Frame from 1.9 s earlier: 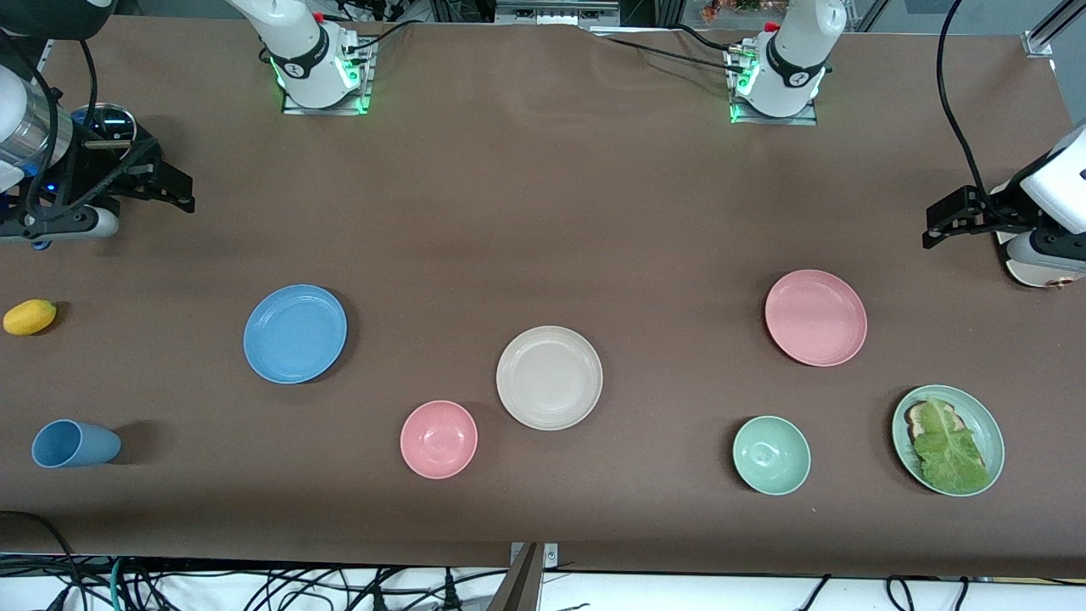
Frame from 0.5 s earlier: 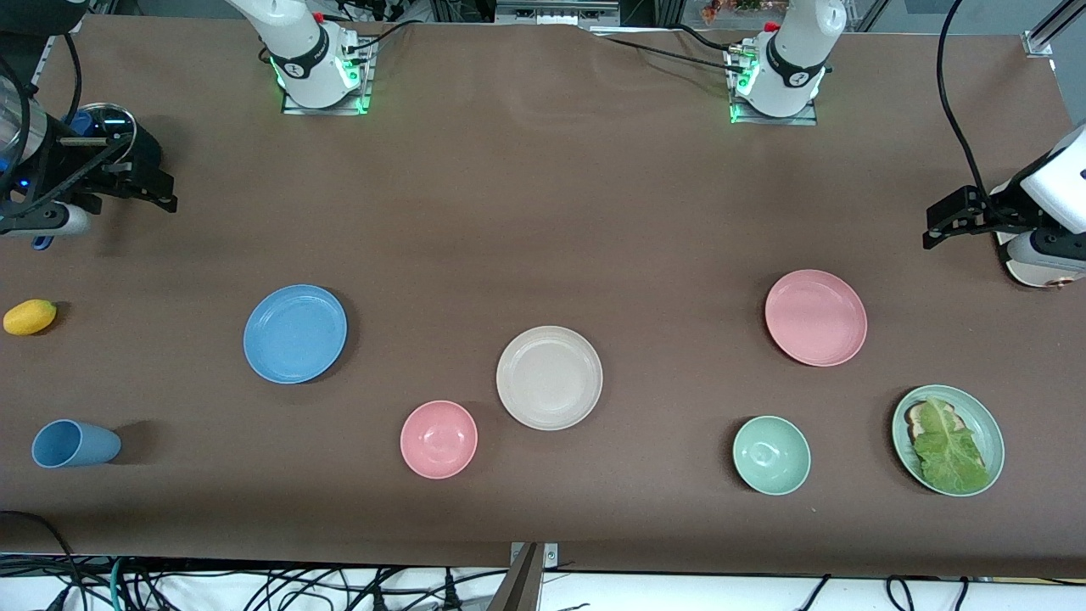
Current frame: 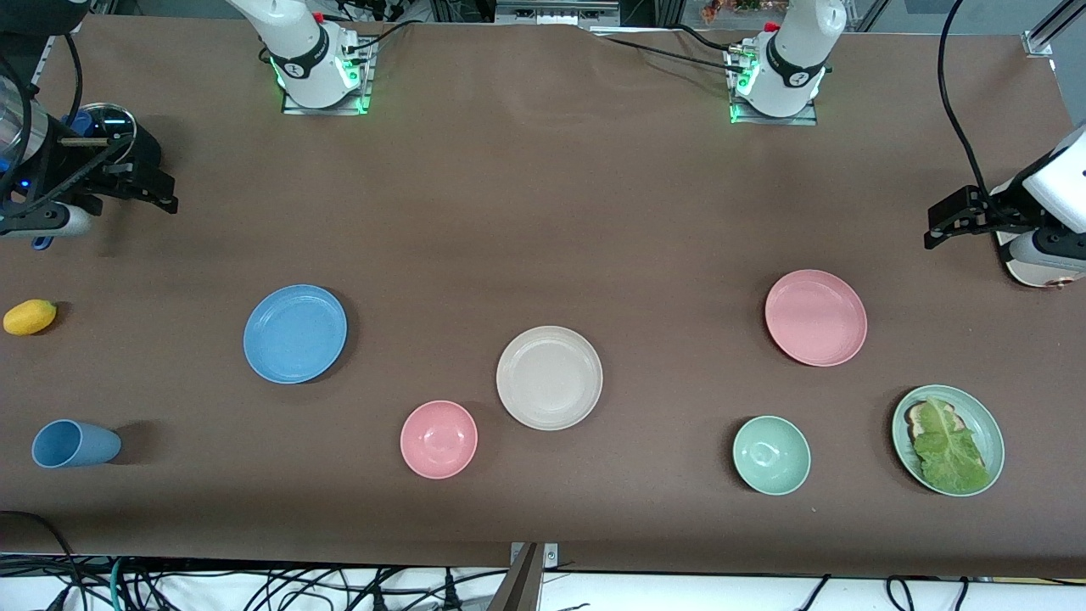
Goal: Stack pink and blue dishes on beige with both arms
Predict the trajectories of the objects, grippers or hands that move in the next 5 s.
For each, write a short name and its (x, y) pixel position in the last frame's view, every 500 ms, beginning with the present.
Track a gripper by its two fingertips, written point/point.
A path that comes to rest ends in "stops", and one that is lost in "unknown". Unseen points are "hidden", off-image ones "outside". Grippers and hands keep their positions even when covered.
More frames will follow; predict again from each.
robot's left gripper: (929, 242)/(999, 254) (929, 242)/(999, 254) (929, 242)/(999, 254) (929, 242)/(999, 254) (927, 249)/(997, 261) (926, 255)/(996, 267) (929, 256)/(998, 267) (904, 281)/(966, 290) (869, 309)/(922, 316) (862, 338)/(910, 341) (855, 327)/(900, 333)

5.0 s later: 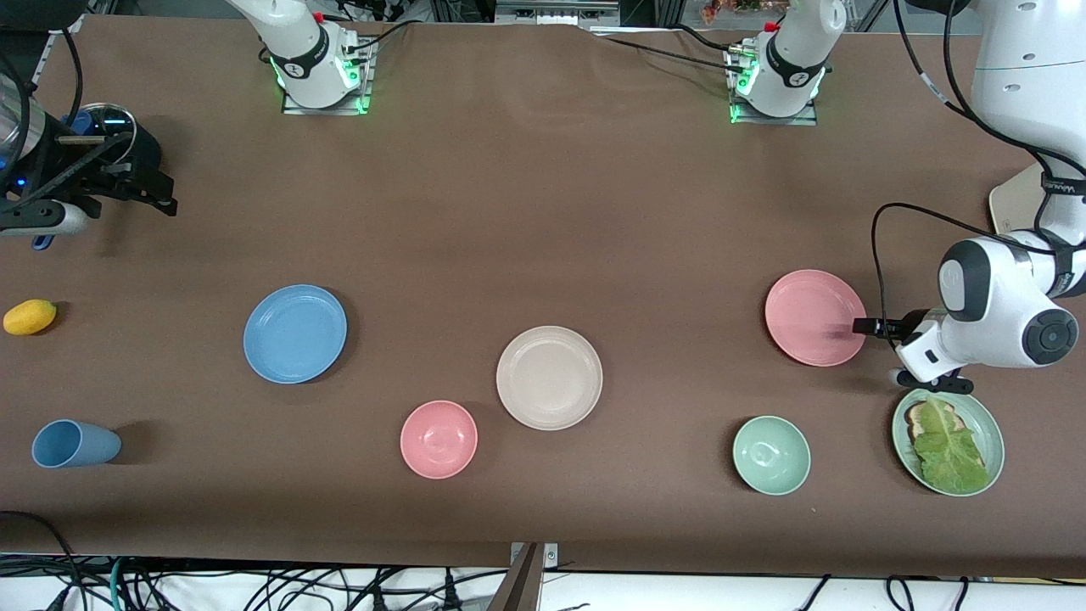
pink plate: (816, 317) (816, 317) (816, 317) (816, 322) (778, 331) (658, 336) (569, 349) (551, 368) stops
robot's left gripper: (855, 327)/(900, 334) (847, 313)/(886, 318) (857, 314)/(864, 315) (866, 320)/(868, 320) (829, 322)/(832, 322) (706, 315)/(708, 315) (613, 337)/(616, 337) (597, 354)/(609, 351) (644, 382)/(684, 367) (763, 374)/(807, 364) (842, 369)/(887, 364)
robot's right gripper: (102, 212)/(171, 210) (101, 212)/(171, 210) (101, 212)/(171, 210) (101, 212)/(171, 210) (99, 216)/(168, 214) (100, 233)/(169, 232) (102, 243)/(171, 242) (137, 265)/(201, 263) (140, 277)/(201, 274) (174, 317)/(228, 314) (204, 328)/(251, 324)

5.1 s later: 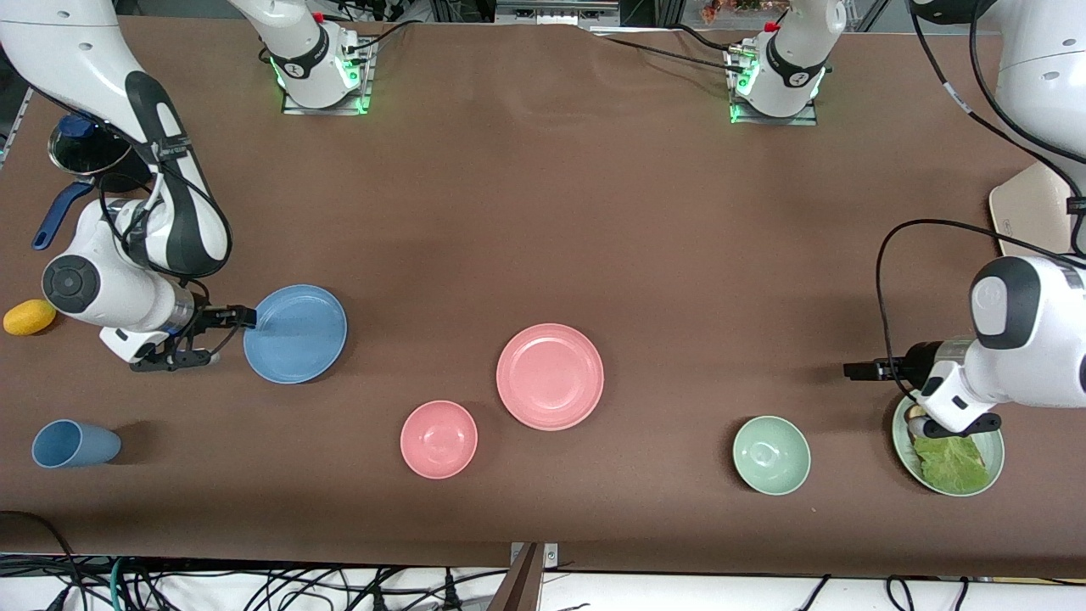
blue plate: (295, 334) (295, 334) (295, 334) (289, 332) (282, 329) (385, 340) (494, 352) (530, 374) (542, 385) (549, 379) (550, 377)
robot's left gripper: (848, 369)/(893, 364) (887, 338)/(936, 337) (890, 298)/(947, 300) (913, 256)/(978, 257) (923, 230)/(992, 231) (924, 253)/(992, 254) stops
robot's right gripper: (203, 327)/(249, 324) (221, 323)/(259, 321) (235, 324)/(260, 322) (245, 327)/(248, 327) (221, 334)/(223, 333) (299, 324)/(301, 324) (445, 335)/(447, 335) (481, 351)/(483, 352) (496, 362)/(497, 363) (491, 357)/(500, 362) (413, 349)/(455, 367)

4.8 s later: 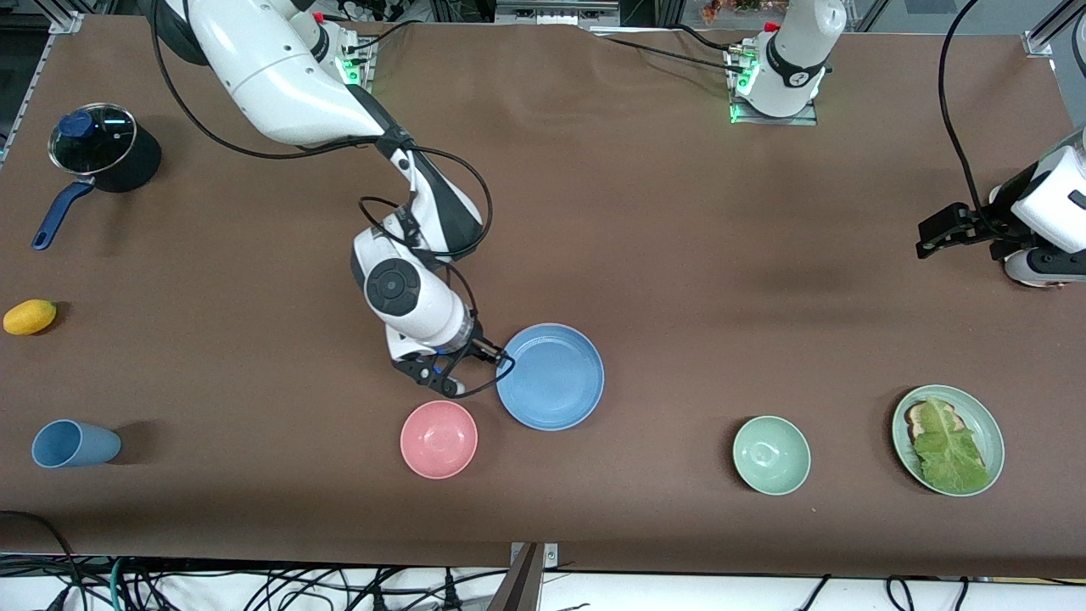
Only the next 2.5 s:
robot's right gripper: (472, 348)/(496, 361) (325, 341)/(377, 356) (204, 287)/(263, 297) (156, 210)/(224, 215) stops

